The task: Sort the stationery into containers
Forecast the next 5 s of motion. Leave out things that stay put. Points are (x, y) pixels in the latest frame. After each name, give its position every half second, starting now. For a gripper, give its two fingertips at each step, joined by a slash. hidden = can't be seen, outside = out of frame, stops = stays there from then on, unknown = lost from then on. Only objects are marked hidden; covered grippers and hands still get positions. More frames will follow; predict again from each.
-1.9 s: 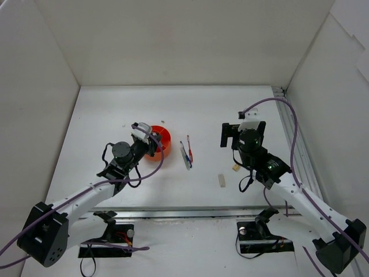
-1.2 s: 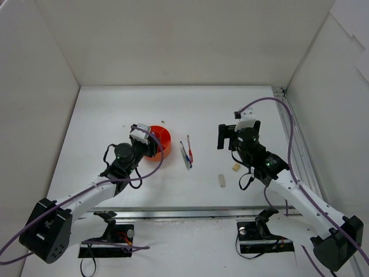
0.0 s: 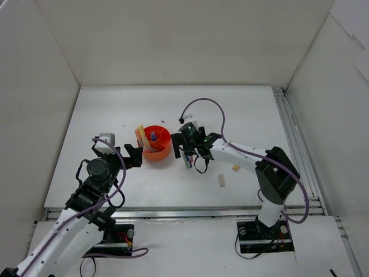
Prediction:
pale green highlighter: (185, 159) hidden hidden hidden hidden (182, 152) (176, 155) (174, 159) (172, 161) hidden hidden
robot's left gripper: (121, 147)/(141, 147) (120, 150)/(140, 149) (121, 150)/(141, 150) (123, 151)/(142, 152) (124, 152)/(143, 152) (130, 152)/(148, 155) (156, 154)/(171, 158) (167, 150)/(176, 153) (176, 150)/(177, 150) (162, 140)/(163, 141) (158, 134)/(159, 134)
robot's right gripper: (177, 153)/(195, 148) (167, 168)/(183, 160) (168, 170)/(185, 161) (172, 174)/(186, 166) (180, 169)/(181, 169) (186, 169)/(186, 169) (182, 168)/(183, 167) (178, 171)/(179, 171) (178, 173)/(180, 171) (175, 172)/(192, 160) (191, 165)/(210, 155)

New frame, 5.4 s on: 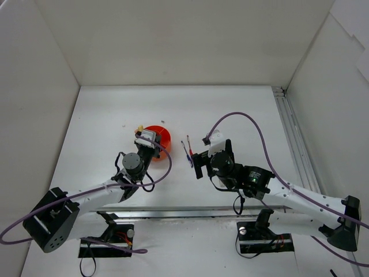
red pen: (190, 149) (190, 149) (190, 149) (190, 149) (191, 150) (198, 153) (193, 155) (184, 156) (180, 156) (170, 144) (161, 132)
robot's left gripper: (158, 134)/(160, 134) (159, 134)/(160, 134) (149, 132)/(161, 135) (136, 132)/(156, 138) (135, 144)/(155, 149) (137, 145)/(157, 150) (148, 144)/(167, 150) (165, 144)/(181, 151) (182, 148)/(182, 148) (171, 139)/(172, 139) (162, 121)/(162, 121)
robot's right gripper: (194, 163)/(214, 154) (195, 163)/(216, 154) (196, 160)/(216, 154) (192, 146)/(211, 146) (191, 149)/(202, 149) (197, 152)/(198, 152) (193, 155)/(193, 154) (185, 159)/(185, 159) (181, 160)/(181, 159) (180, 164)/(198, 154) (194, 162)/(214, 155)

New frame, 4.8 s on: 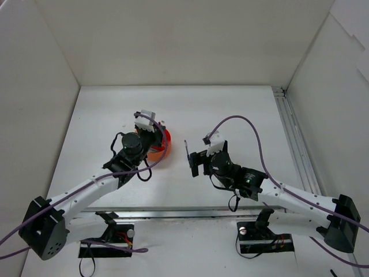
blue pen: (188, 154) (188, 154) (188, 154) (188, 154) (188, 154) hidden hidden (182, 149) (179, 153) (175, 150) (168, 134)
robot's left gripper: (163, 126)/(164, 126) (168, 120)/(168, 120) (168, 119)/(169, 119) (167, 122)/(168, 123) (156, 118)/(174, 125) (134, 117)/(155, 122) (120, 140)/(140, 140) (151, 144)/(168, 147) (162, 139)/(177, 143) (178, 142)/(178, 142) (170, 127)/(170, 127)
robot's right gripper: (190, 162)/(209, 154) (196, 163)/(216, 157) (196, 164)/(216, 157) (191, 161)/(210, 155) (187, 159)/(206, 154) (182, 163)/(196, 159) (191, 163)/(192, 162) (188, 159)/(189, 158) (183, 163)/(184, 163) (178, 163)/(179, 163) (186, 158)/(205, 153)

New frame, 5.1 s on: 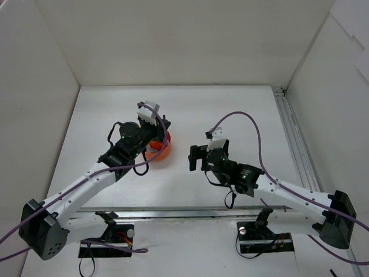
long white eraser: hidden (221, 181) (221, 181) (221, 181) (221, 181) hidden hidden (210, 170) (209, 162) hidden hidden
robot's left gripper: (168, 121)/(169, 121) (171, 122)/(171, 122) (172, 120)/(173, 120) (170, 120)/(173, 122) (158, 118)/(176, 125) (153, 132)/(171, 140) (155, 135)/(172, 142) (173, 148)/(185, 161) (195, 157)/(205, 171) (199, 156)/(208, 166) (202, 156)/(206, 162)
robot's right gripper: (189, 156)/(209, 153) (196, 157)/(216, 155) (199, 158)/(219, 157) (205, 159)/(225, 160) (208, 169)/(227, 170) (212, 178)/(230, 180) (215, 177)/(218, 178) (208, 169)/(210, 169) (206, 157)/(208, 157) (203, 155)/(205, 155) (201, 152)/(203, 152)

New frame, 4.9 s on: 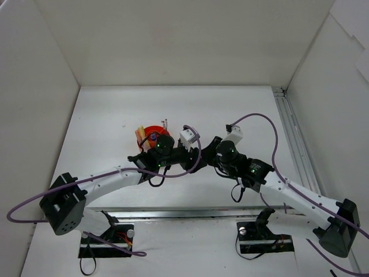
long white eraser: hidden hidden (194, 144) (157, 112) (153, 116) (151, 116) (155, 124) (156, 126) hidden hidden hidden
robot's left gripper: (201, 156)/(207, 163) (203, 158)/(204, 158) (197, 149)/(197, 150) (158, 118)/(159, 119) (153, 120)/(153, 121) (150, 118)/(150, 119) (154, 126)/(154, 127) (154, 128)/(154, 128) (155, 126)/(155, 131) (155, 106)/(157, 119) (141, 91)/(159, 99)
robot's right gripper: (201, 152)/(203, 153) (202, 150)/(204, 151) (194, 145)/(211, 151) (210, 142)/(228, 146) (211, 147)/(231, 148) (213, 145)/(233, 147) (212, 145)/(232, 147) (212, 145)/(232, 147) (211, 145)/(231, 147) (215, 142)/(234, 147) (232, 157)/(249, 166)

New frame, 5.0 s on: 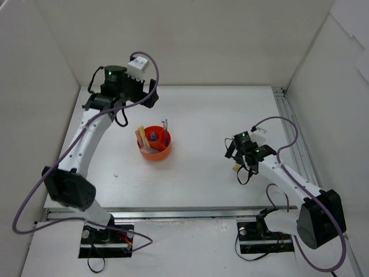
small tan eraser: (236, 167) (236, 167) (236, 167) (236, 167) (236, 167) (237, 167) (236, 167) hidden (201, 154) hidden hidden
robot's left gripper: (142, 89)/(160, 98) (139, 117)/(160, 120) (137, 117)/(158, 119) (129, 113)/(151, 114) (134, 114)/(156, 117) (135, 114)/(157, 117) (136, 114)/(157, 117) (140, 115)/(160, 119) (180, 132)/(194, 143) (191, 143)/(202, 154) (193, 150)/(202, 158)
robot's right gripper: (231, 155)/(249, 164) (229, 164)/(244, 171) (232, 164)/(238, 168) (234, 167)/(237, 168) (232, 159)/(232, 159) (233, 164)/(239, 167) (233, 168)/(238, 171) (230, 162)/(233, 163) (203, 156)/(205, 154) (197, 161)/(199, 159) (197, 161)/(199, 159)

